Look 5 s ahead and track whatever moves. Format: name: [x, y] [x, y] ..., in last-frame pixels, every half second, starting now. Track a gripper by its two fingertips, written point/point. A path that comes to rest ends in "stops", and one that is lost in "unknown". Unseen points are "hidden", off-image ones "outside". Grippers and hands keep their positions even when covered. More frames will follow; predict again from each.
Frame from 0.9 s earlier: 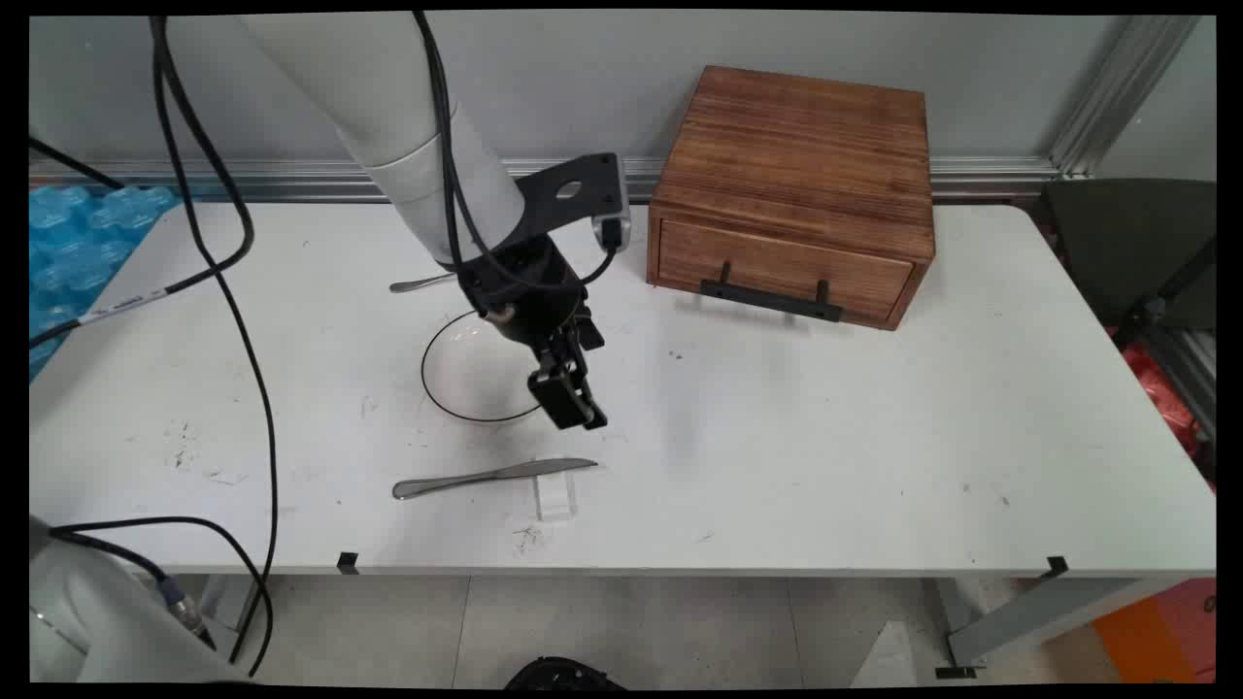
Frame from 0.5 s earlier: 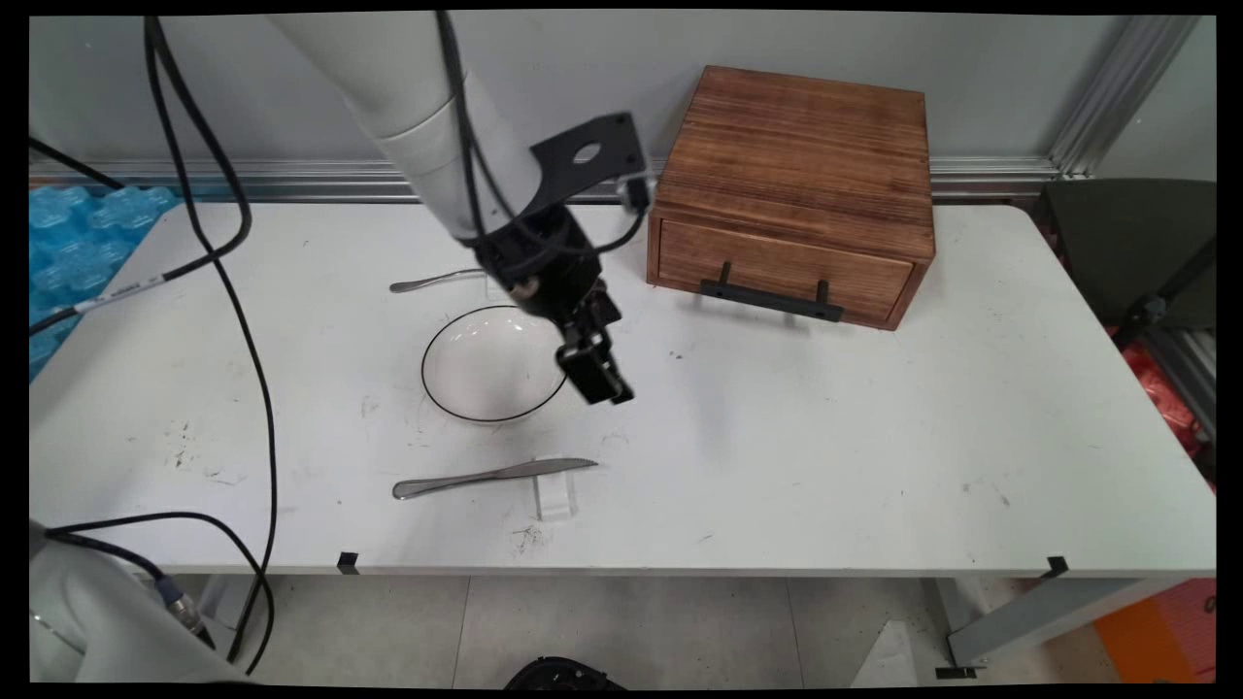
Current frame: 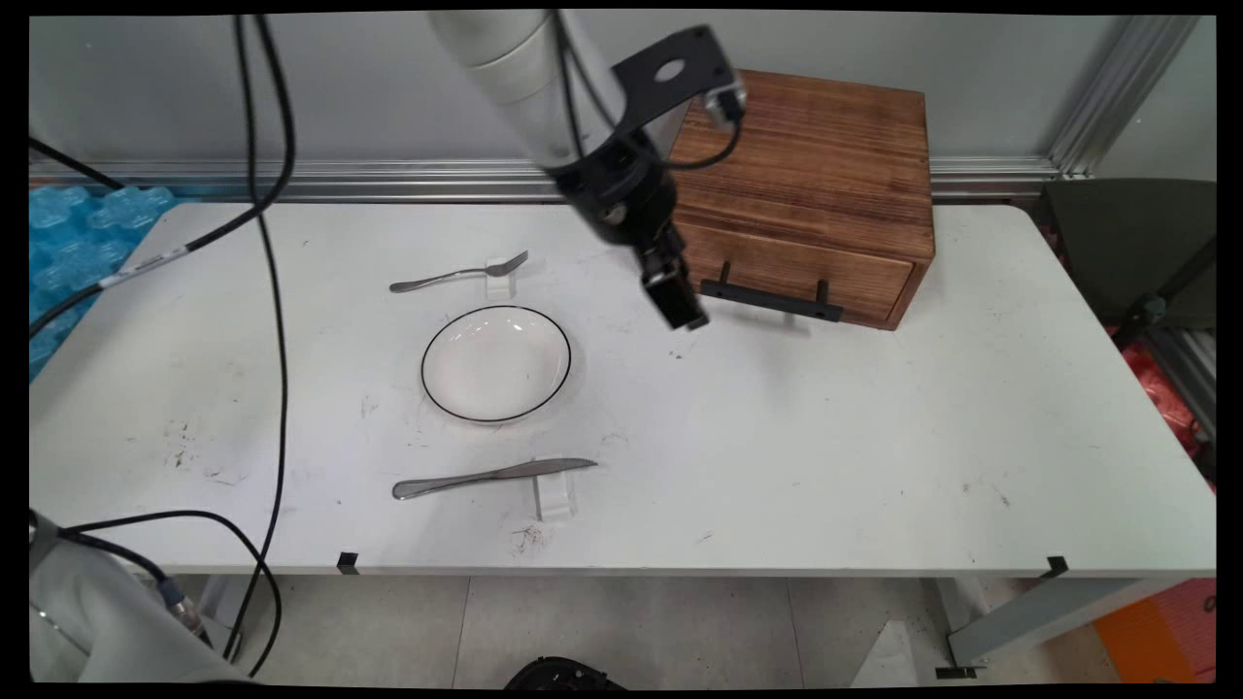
wooden drawer with black handle: [792, 214] [792, 214] [792, 214] [792, 214] [792, 214] [792, 217] [789, 229] [787, 253] [783, 282] [779, 313] [775, 338]
black two-finger gripper: [695, 326]/[678, 247] [726, 317]/[714, 245] [754, 313]/[748, 246] [757, 341]/[754, 269] [754, 359]/[755, 287] [749, 367]/[752, 295] [741, 389]/[747, 315] [733, 425]/[740, 347] [720, 471]/[731, 387] [712, 522]/[723, 433] [704, 560]/[716, 467]

